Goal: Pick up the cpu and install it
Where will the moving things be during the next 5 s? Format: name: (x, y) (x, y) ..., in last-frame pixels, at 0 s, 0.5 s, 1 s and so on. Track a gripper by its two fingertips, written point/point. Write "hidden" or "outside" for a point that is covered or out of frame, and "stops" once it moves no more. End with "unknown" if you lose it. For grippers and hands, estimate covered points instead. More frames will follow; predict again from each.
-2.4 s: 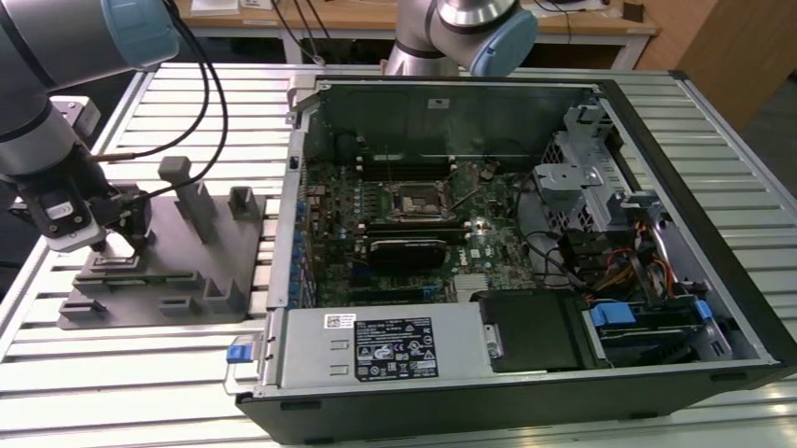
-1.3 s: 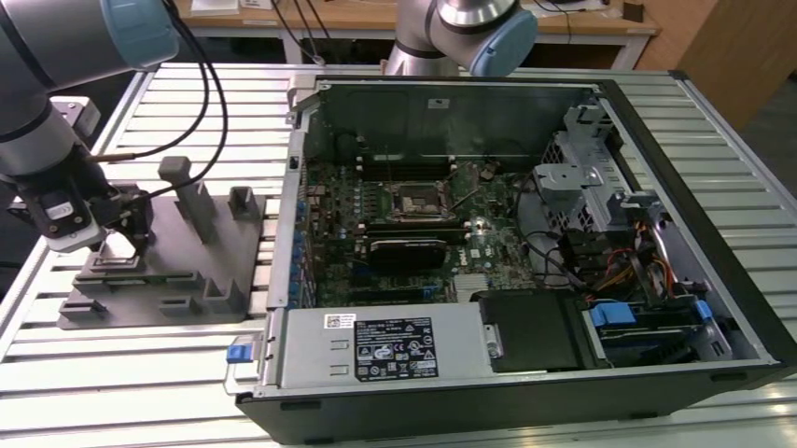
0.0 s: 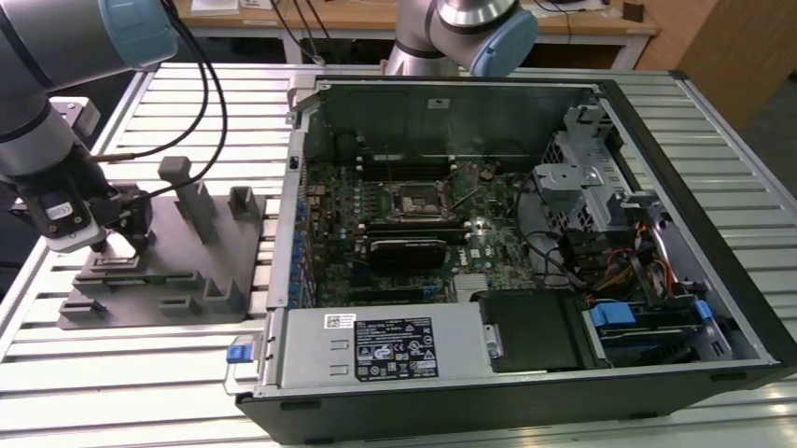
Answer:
silver square CPU: (118, 248) (115, 244) (111, 240) (107, 236) (105, 233) (104, 232) (106, 234) (109, 238) (113, 242) stops
gripper: (147, 250)/(110, 250) (145, 249)/(112, 250) (141, 245)/(107, 245) (136, 238)/(102, 239) (132, 232)/(96, 233) (132, 233)/(97, 233) (135, 237)/(101, 237) (138, 241)/(104, 241) (141, 244)/(107, 244) (145, 245)/(105, 246) (147, 248)/(107, 248)

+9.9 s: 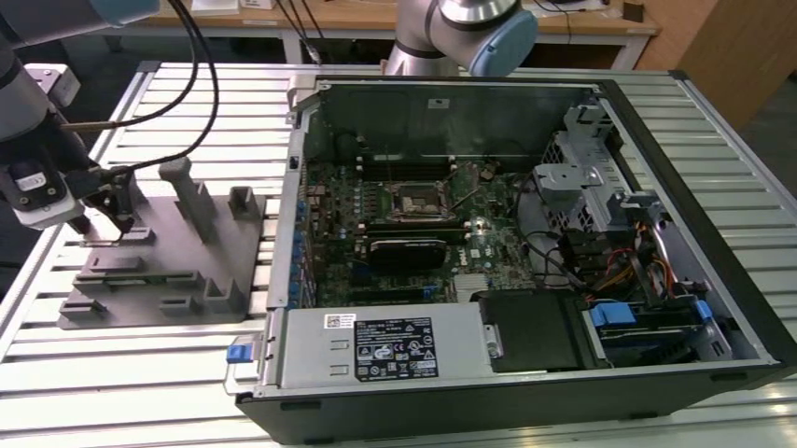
silver square CPU: (102, 230) (98, 226) (95, 221) (90, 215) (85, 209) (81, 204) (74, 196) (66, 188) (58, 179) (48, 165) (39, 151)
gripper: (133, 233)/(97, 233) (129, 229)/(93, 230) (126, 225)/(89, 226) (122, 221)/(85, 221) (119, 216)/(81, 216) (113, 209)/(75, 209) (109, 202)/(69, 203) (103, 194)/(62, 194) (97, 185)/(55, 186) (89, 174)/(47, 174) (81, 160)/(37, 160)

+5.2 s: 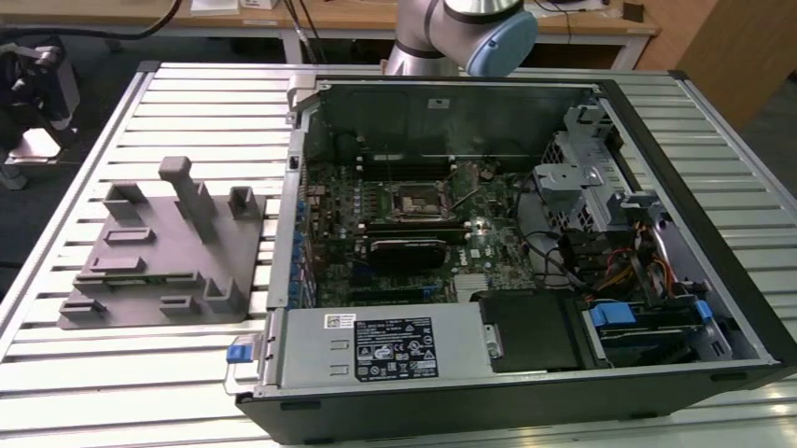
silver square CPU: (35, 146) (24, 130) (14, 115) (18, 114) (23, 113) (32, 113) (43, 113) (54, 113) (63, 113) (73, 113) (82, 113)
gripper: (77, 153)/(32, 153) (67, 138)/(21, 138) (58, 124)/(10, 124) (59, 123)/(11, 122) (67, 122)/(19, 122) (77, 122)/(29, 122) (86, 122)/(39, 122) (97, 122)/(49, 122) (105, 122)/(59, 121) (114, 122)/(67, 121) (123, 122)/(76, 121)

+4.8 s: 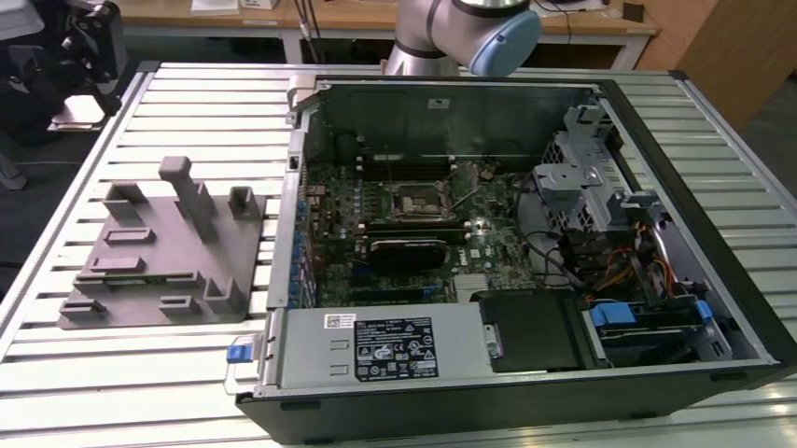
silver square CPU: (78, 113) (87, 112) (96, 112) (103, 112) (112, 112) (120, 112) (130, 111) (139, 111) (149, 110) (158, 109) (169, 109)
gripper: (119, 122)/(73, 121) (127, 121)/(81, 121) (135, 121)/(89, 121) (142, 121)/(96, 121) (150, 121)/(104, 121) (157, 121)/(111, 121) (165, 121)/(120, 121) (175, 121)/(130, 121) (184, 121)/(139, 121) (193, 121)/(149, 120) (202, 121)/(158, 120)

